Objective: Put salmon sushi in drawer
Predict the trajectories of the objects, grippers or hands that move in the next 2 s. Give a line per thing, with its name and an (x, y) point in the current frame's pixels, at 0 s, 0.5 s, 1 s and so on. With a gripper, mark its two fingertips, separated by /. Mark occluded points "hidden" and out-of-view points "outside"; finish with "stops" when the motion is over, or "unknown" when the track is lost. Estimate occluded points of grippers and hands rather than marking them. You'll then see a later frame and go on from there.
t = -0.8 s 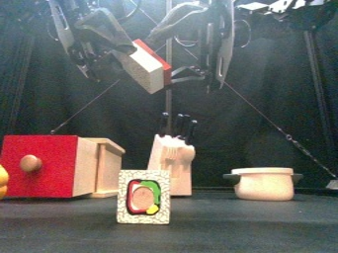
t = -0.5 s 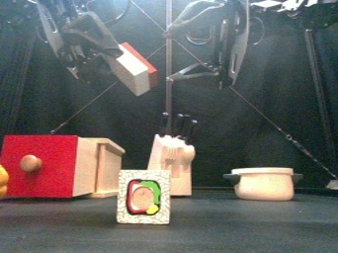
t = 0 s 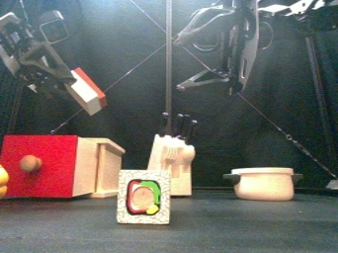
salmon sushi: (84, 91) (73, 118) (66, 137) (64, 142) hidden
left gripper: (75, 81)/(75, 87) (68, 110)/(67, 114) (63, 127)/(63, 131) (64, 129)/(64, 129) (67, 134)/(65, 126)

